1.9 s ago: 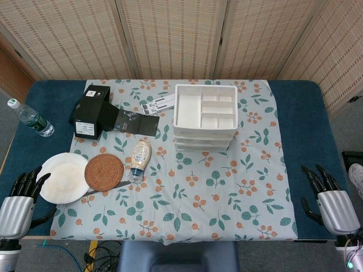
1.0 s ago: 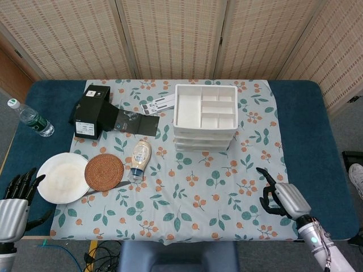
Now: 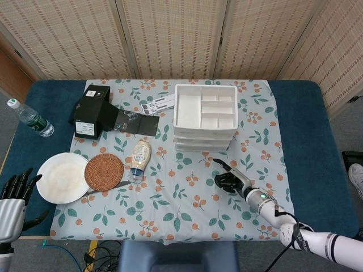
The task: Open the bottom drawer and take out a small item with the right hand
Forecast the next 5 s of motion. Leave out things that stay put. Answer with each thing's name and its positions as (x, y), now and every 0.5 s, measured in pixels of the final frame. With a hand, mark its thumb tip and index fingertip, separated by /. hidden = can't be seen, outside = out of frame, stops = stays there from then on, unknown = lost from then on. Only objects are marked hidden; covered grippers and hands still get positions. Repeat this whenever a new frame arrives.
white plastic drawer organizer: (205, 117) (205, 117) (205, 117) (205, 117) (205, 117) (205, 117) (204, 118) (201, 124) stops
clear plastic drawer: (201, 138) (201, 138) (201, 138) (201, 138) (201, 138) (201, 139) (200, 142) (197, 151) stops
right robot hand: (216, 177)/(213, 159) (208, 170)/(207, 154) (201, 164)/(199, 150) (199, 164)/(197, 150) (195, 163)/(195, 149) (193, 163)/(192, 150) (193, 166)/(190, 154) (193, 177)/(188, 164) (197, 184)/(192, 167) (206, 179)/(198, 160) (210, 175)/(204, 156)

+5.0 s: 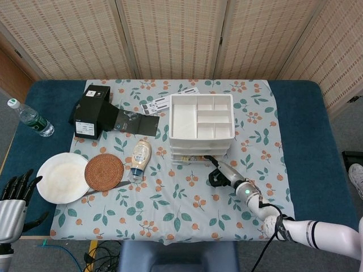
clear plastic drawer: (198, 152) (197, 155) (196, 167) (196, 171) stops
small yellow binder clip: (186, 158) (185, 162) (183, 175) (183, 180) stops
left robot hand: (48, 212)/(42, 177) (48, 212)/(41, 177) (49, 213)/(43, 177) (50, 213)/(44, 177) (49, 213)/(43, 178) (47, 213)/(41, 178) (46, 214)/(39, 179) (45, 215)/(37, 180) (43, 215)/(35, 180) stops
right robot hand: (210, 175)/(204, 156) (209, 179)/(200, 165) (210, 190)/(200, 180) (210, 194)/(200, 178) (204, 189)/(195, 175) (196, 189)/(190, 173) (195, 185)/(190, 170) (192, 179)/(188, 169) (187, 180)/(184, 172) (184, 181)/(182, 175) (183, 180)/(182, 176)

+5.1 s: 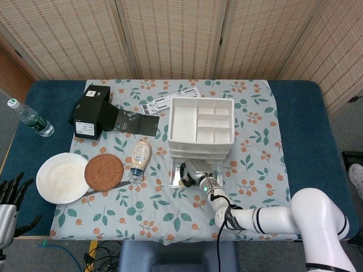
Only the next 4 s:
small yellow binder clip: (183, 182) (183, 182) (183, 181) (183, 179) (184, 177) (195, 192) (197, 203) stops
left robot hand: (41, 215)/(33, 180) (41, 215)/(33, 180) (41, 215)/(32, 180) (41, 215)/(33, 180) (42, 215)/(34, 179) (44, 214)/(35, 178) (43, 215)/(35, 180) (44, 214)/(35, 178) (47, 211)/(40, 175)
right robot hand: (183, 180)/(181, 177) (183, 181)/(181, 178) (183, 180)/(182, 177) (183, 178)/(183, 175) (185, 176)/(184, 173) (197, 192)/(196, 189) (202, 202)/(200, 199) (208, 193)/(200, 188) (260, 183)/(252, 171)

